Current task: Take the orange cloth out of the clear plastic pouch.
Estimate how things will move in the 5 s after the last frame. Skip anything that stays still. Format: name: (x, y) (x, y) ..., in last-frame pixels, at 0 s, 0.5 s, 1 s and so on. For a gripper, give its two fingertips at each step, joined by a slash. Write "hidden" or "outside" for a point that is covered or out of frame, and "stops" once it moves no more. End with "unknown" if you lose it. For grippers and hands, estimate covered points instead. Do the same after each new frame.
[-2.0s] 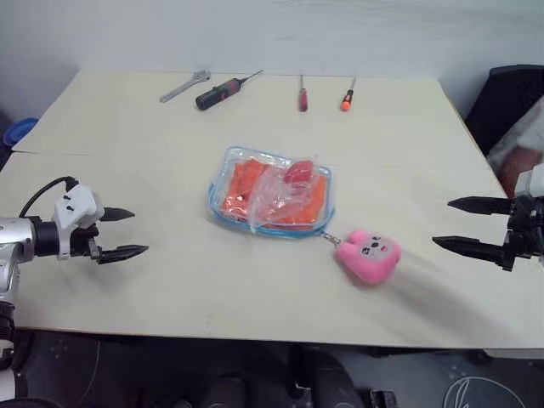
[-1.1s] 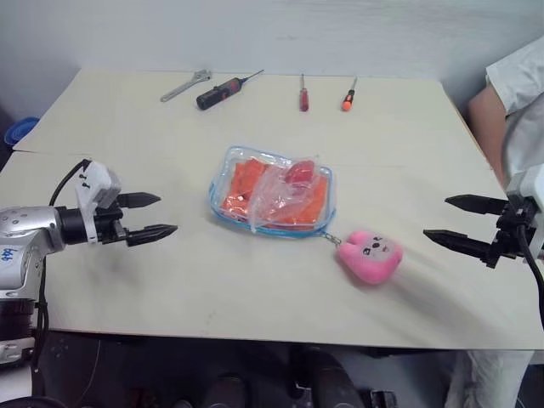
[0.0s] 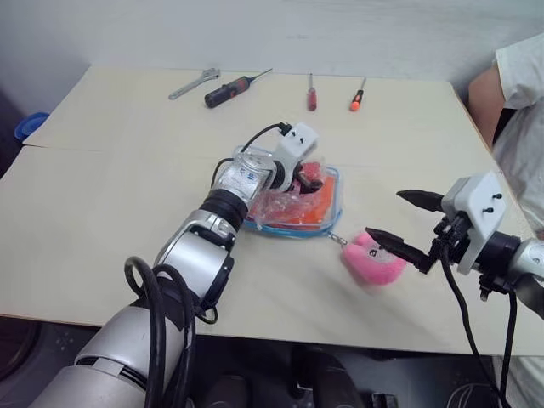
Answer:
clear plastic bag with red item: (288, 194) (287, 192) (143, 182) (107, 198) (125, 206) (126, 205) (130, 204) (133, 203) (132, 202) (132, 201) (141, 199)
left gripper: (311, 173)/(322, 184) (304, 173)/(307, 176) (161, 165)/(164, 180) (121, 174)/(123, 180) (188, 174)/(188, 202) (236, 190)/(233, 223) (238, 191)/(235, 220) (240, 192)/(237, 218) (242, 210)/(242, 220) (256, 208)/(254, 225) (319, 213)/(310, 241)
right gripper: (396, 193)/(365, 228) (400, 197)/(367, 232) (360, 190)/(337, 228) (347, 189)/(328, 226) (365, 198)/(344, 234) (379, 206)/(356, 242) (382, 211)/(359, 247) (384, 216)/(362, 251) (376, 226)/(356, 267) (378, 231)/(359, 271) (402, 237)/(380, 275)

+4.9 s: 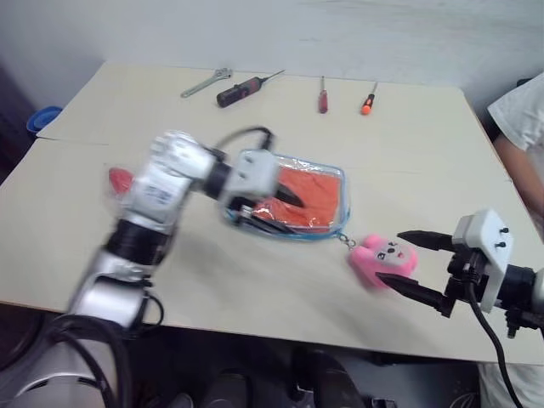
clear plastic bag with red item: (141, 199) (138, 200) (133, 201) (132, 200) (132, 201) (131, 201) (130, 201) (127, 201) (123, 201) (124, 200) (130, 196)
clear pouch with blue trim: (289, 195) (285, 195) (280, 195) (280, 194) (280, 193) (278, 192) (280, 191) (289, 195) (298, 199) (301, 199) (309, 199)
orange cloth: (291, 197) (287, 197) (282, 196) (283, 196) (283, 195) (281, 194) (283, 194) (292, 197) (300, 201) (303, 201) (309, 201)
pink plush keychain: (383, 261) (383, 261) (366, 262) (338, 260) (323, 257) (315, 254) (293, 241) (249, 230) (205, 219) (210, 228) (219, 234)
left gripper: (305, 206)/(297, 233) (374, 244)/(363, 272) (367, 258)/(362, 272) (336, 259)/(332, 267) (321, 256)/(318, 264) (313, 252)/(310, 260) (286, 238)/(285, 247) (240, 227)/(242, 238) (195, 215)/(200, 229) (234, 209)/(234, 235) (280, 201)/(276, 225)
right gripper: (396, 235)/(375, 273) (424, 247)/(398, 283) (416, 230)/(390, 265) (372, 212)/(354, 246) (337, 211)/(330, 233) (328, 217)/(326, 228) (329, 221)/(329, 226) (340, 222)/(339, 234) (352, 224)/(349, 242) (351, 236)/(340, 269) (348, 248)/(329, 286)

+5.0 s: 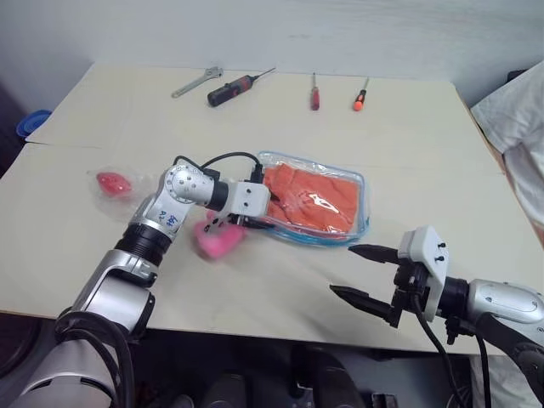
clear pouch with blue trim: (309, 199) (309, 200) (313, 201) (311, 202) (311, 202) (313, 200) (317, 196) (321, 191) (296, 189) (294, 203) (298, 211)
orange cloth: (309, 201) (309, 202) (311, 204) (309, 204) (310, 204) (312, 209) (318, 222) (323, 235) (385, 243) (419, 233) (422, 228)
pink plush keychain: (219, 234) (224, 238) (226, 239) (223, 239) (223, 239) (224, 238) (229, 237) (233, 236) (228, 242) (224, 256) (222, 262)
left gripper: (280, 201)/(276, 225) (288, 201)/(288, 210) (293, 206)/(293, 213) (300, 212)/(300, 219) (301, 216)/(300, 225) (299, 219)/(298, 239) (299, 207)/(300, 219) (299, 195)/(303, 200) (282, 206)/(285, 210) (278, 226)/(281, 232) (261, 212)/(265, 238)
right gripper: (348, 248)/(329, 286) (336, 237)/(324, 257) (322, 222)/(307, 239) (314, 218)/(301, 233) (315, 220)/(306, 231) (317, 229)/(313, 236) (318, 245)/(314, 251) (318, 261)/(315, 267) (412, 253)/(410, 259) (446, 241)/(444, 247) (470, 249)/(449, 266)

